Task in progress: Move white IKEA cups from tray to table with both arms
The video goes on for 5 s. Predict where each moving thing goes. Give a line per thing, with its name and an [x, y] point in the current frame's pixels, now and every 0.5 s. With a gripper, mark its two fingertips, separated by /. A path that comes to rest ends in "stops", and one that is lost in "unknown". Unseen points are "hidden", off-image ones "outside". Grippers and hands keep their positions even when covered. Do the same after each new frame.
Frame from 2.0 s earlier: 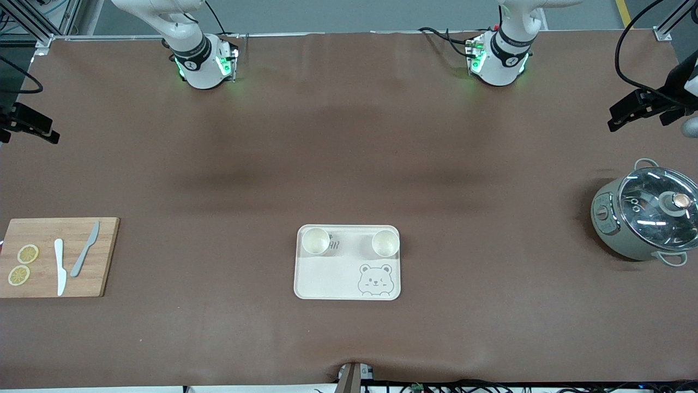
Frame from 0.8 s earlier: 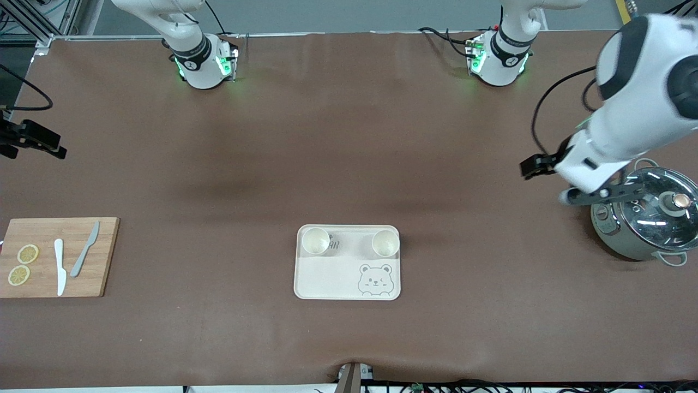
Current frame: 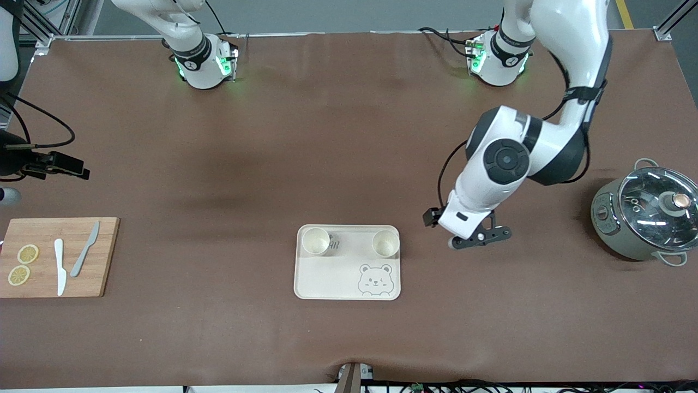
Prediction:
white cup: [316, 241] [316, 241] [316, 241] [316, 241] [316, 241] [316, 241] [316, 241] [316, 241] [316, 241] [305, 241] [273, 240]
white cup: [385, 243] [385, 243] [385, 243] [383, 243] [392, 242] [434, 243] [477, 244] [497, 236] [512, 230] [526, 228] [526, 227]
robot's left gripper: [432, 224]/[466, 217] [407, 243]/[437, 237] [389, 244]/[416, 239] [390, 243]/[400, 242] [388, 246]/[390, 246] [420, 250]/[422, 250] [485, 245]/[487, 245] [503, 233]/[504, 232] [522, 228]/[523, 228] [533, 226]/[534, 226] [530, 226]/[536, 224]
robot's right gripper: [48, 176]/[87, 175] [59, 174]/[95, 176] [73, 174]/[111, 176] [92, 196]/[131, 195] [128, 230]/[164, 229] [178, 241]/[208, 243] [250, 242]/[279, 248] [282, 236]/[311, 243] [292, 239]/[312, 244] [306, 241]/[307, 241] [286, 244]/[287, 245]

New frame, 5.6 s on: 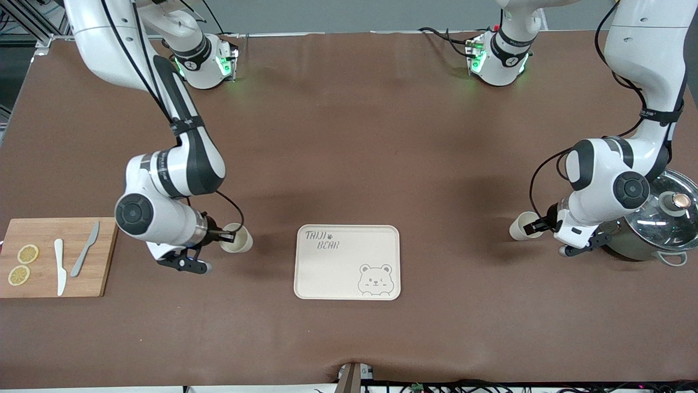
white cup: [237, 238] [186, 222] [153, 212] stops
robot's left gripper: [527, 231]/[545, 224] [537, 233]/[565, 224] [554, 226]/[585, 218] [582, 204]/[619, 199] [601, 179]/[643, 174] [607, 161]/[651, 156] [598, 150]/[643, 147] stops
robot's right gripper: [228, 237]/[228, 237] [172, 221]/[173, 221] [135, 213]/[136, 213] [140, 213]/[141, 213] [132, 210]/[149, 208] [101, 215]/[129, 210] [58, 200]/[91, 201] [38, 159]/[76, 163] [19, 147]/[62, 150] [24, 137]/[69, 138] [27, 140]/[70, 140]

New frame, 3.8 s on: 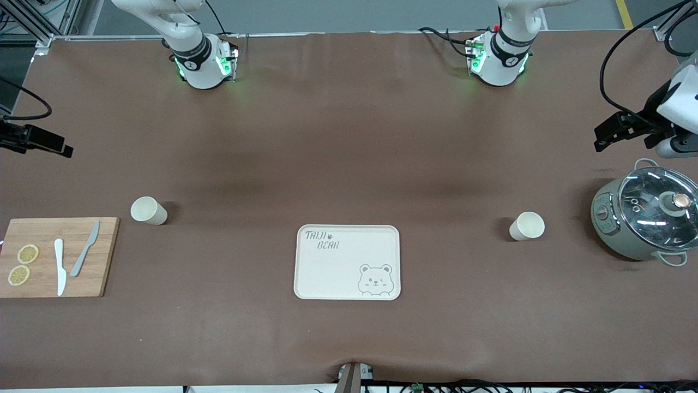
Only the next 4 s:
robot's right gripper: [28, 149]/[69, 153] [19, 138]/[64, 140] [28, 140]/[71, 140] [25, 139]/[69, 139] stops

